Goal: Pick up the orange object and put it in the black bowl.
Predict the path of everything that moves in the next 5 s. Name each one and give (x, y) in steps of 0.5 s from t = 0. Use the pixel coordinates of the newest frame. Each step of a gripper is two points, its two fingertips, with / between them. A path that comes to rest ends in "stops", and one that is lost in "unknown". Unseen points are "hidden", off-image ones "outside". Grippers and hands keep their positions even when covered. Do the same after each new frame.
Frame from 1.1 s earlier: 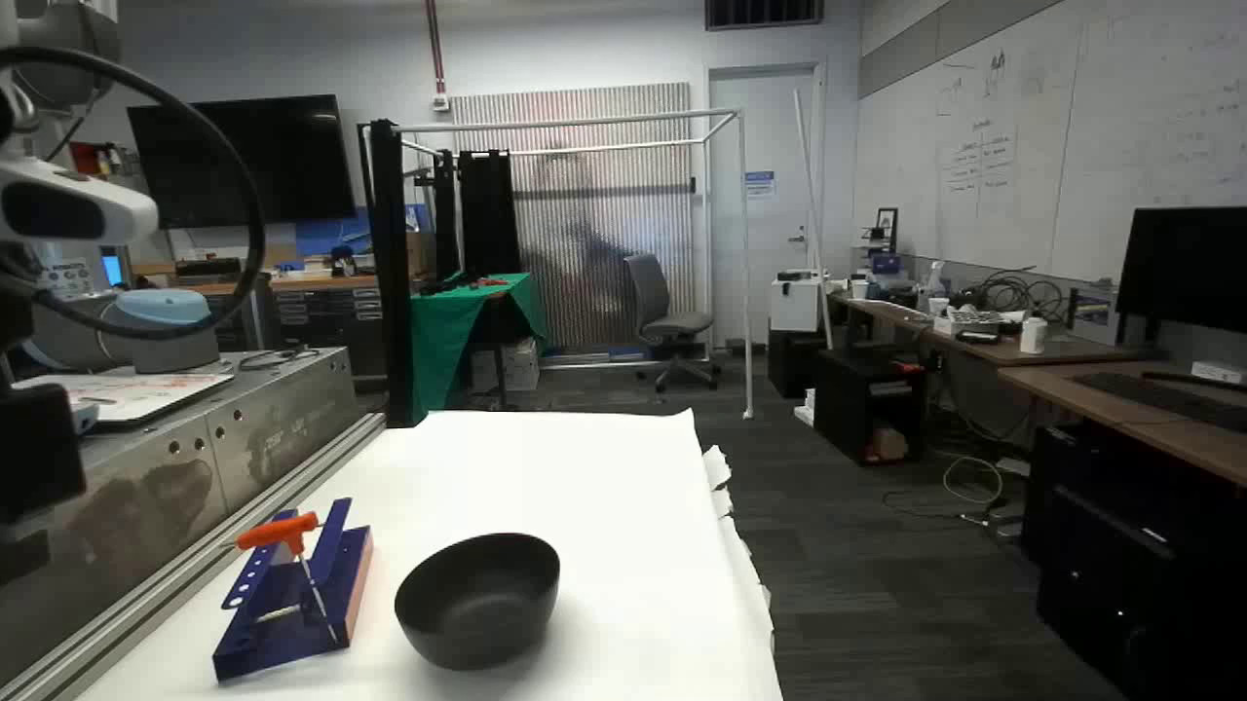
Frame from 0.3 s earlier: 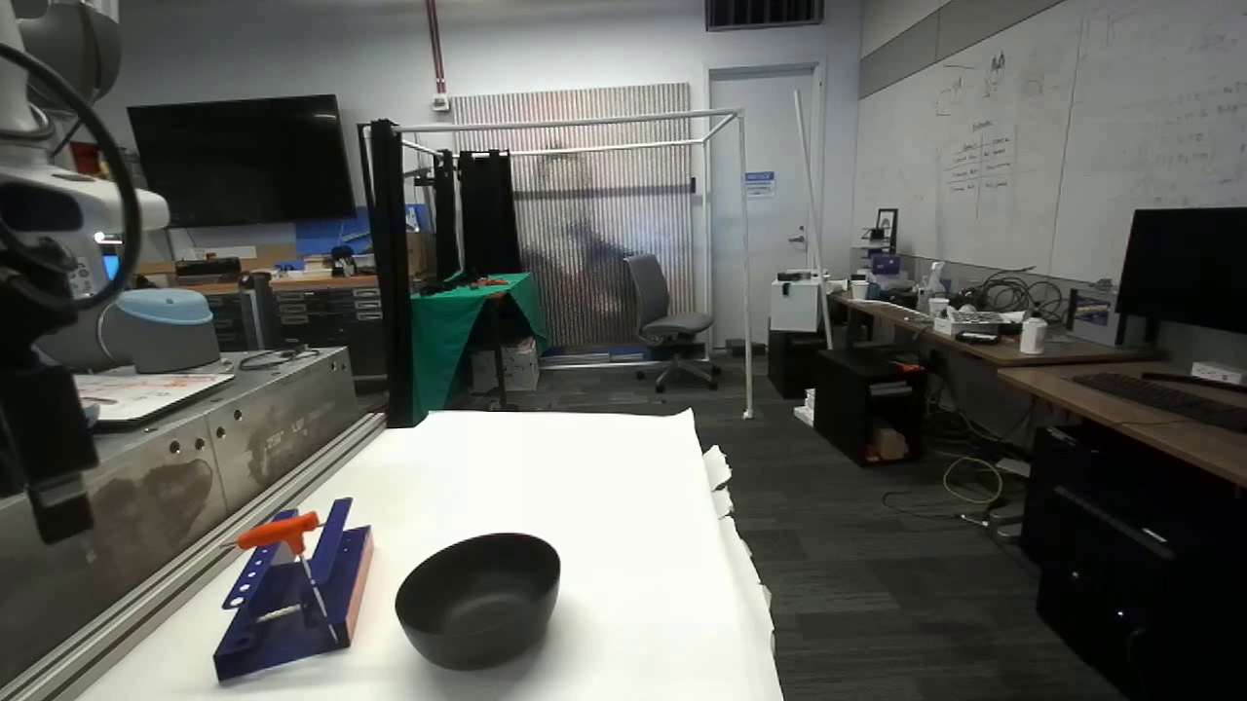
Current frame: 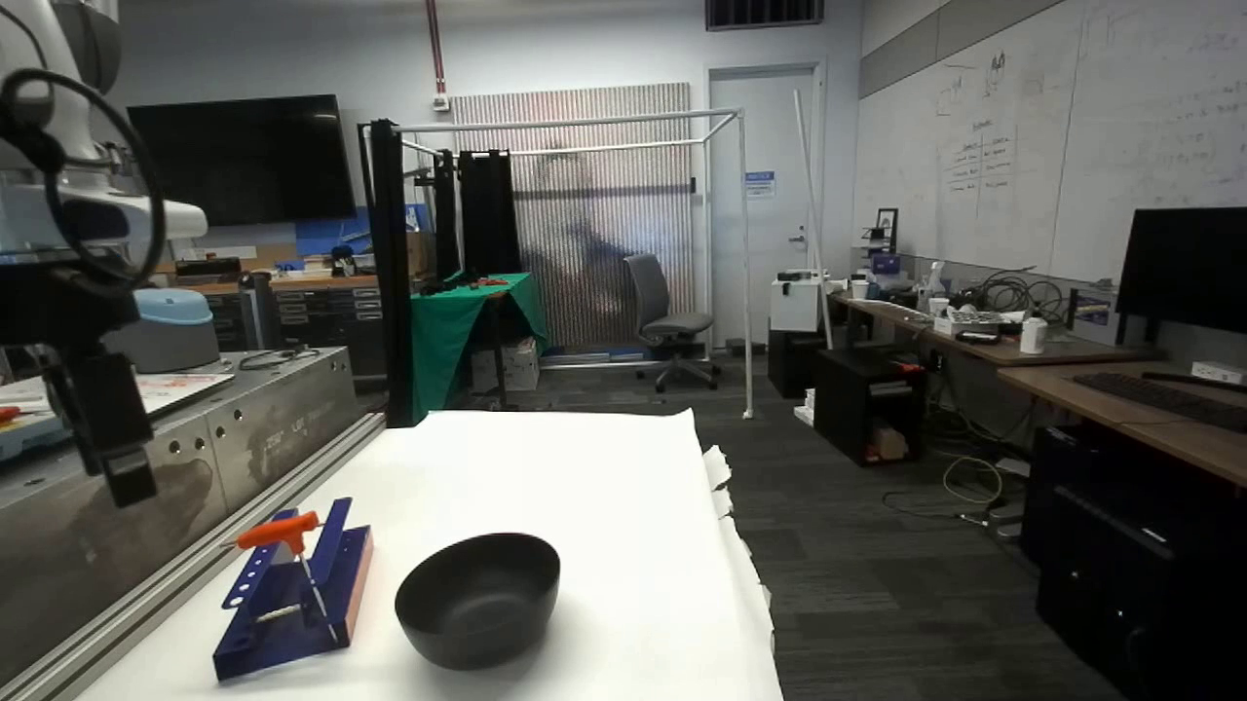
orange T-handle hex key: (292, 559) (292, 559) (292, 559) (291, 558) (282, 547) (261, 491) (301, 472) (402, 514) (436, 560) (439, 600) (442, 598)
gripper: (137, 499)/(107, 471) (239, 484)/(211, 464) (280, 522)/(253, 503) (288, 540)/(270, 526) (283, 533)/(276, 529) (242, 457)/(235, 456) (293, 450)/(288, 455) (396, 492)/(389, 497) (434, 520)/(425, 526) (446, 520)/(426, 533) (379, 514)/(329, 528)

